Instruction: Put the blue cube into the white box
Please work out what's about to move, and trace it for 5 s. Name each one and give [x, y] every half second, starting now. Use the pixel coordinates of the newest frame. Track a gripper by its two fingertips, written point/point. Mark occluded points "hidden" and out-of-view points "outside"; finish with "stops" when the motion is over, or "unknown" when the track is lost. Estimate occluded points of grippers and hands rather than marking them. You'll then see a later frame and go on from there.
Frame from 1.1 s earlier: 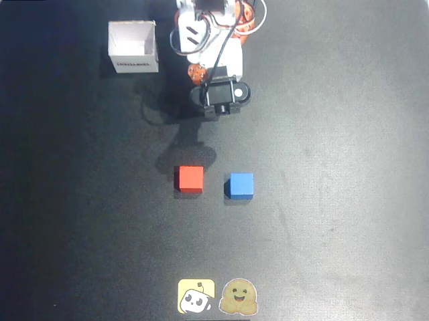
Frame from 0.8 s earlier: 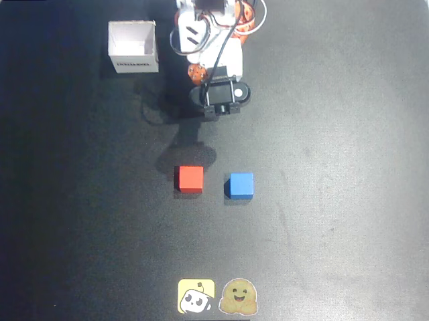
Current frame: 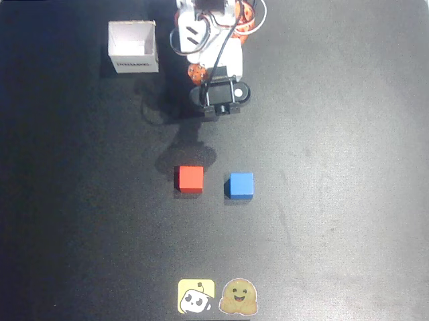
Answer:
blue cube: [241, 186] [241, 186] [241, 186] [241, 186] [241, 186] hidden hidden hidden hidden [135, 28] [134, 25]
gripper: [214, 115]/[214, 115] [213, 114]/[213, 114] [212, 142]/[212, 142] [229, 183]/[229, 172] [257, 200]/[258, 179] [260, 209]/[260, 188] [256, 211]/[257, 199] [233, 193]/[237, 180] [137, 116]/[151, 109] [110, 49]/[125, 48] [107, 29]/[122, 27]

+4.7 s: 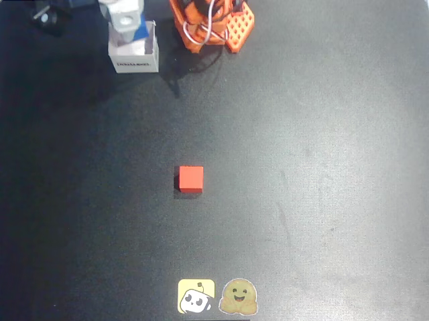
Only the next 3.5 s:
blue cube: [135, 28] [133, 23] [129, 21] [128, 28] [128, 35] [128, 43] stops
gripper: [110, 36]/[125, 34] [108, 31]/[122, 29] [106, 33]/[121, 28] [107, 38]/[128, 30] [112, 81]/[112, 80] [200, 136]/[200, 136] [211, 130]/[211, 130] [209, 119]/[209, 119]

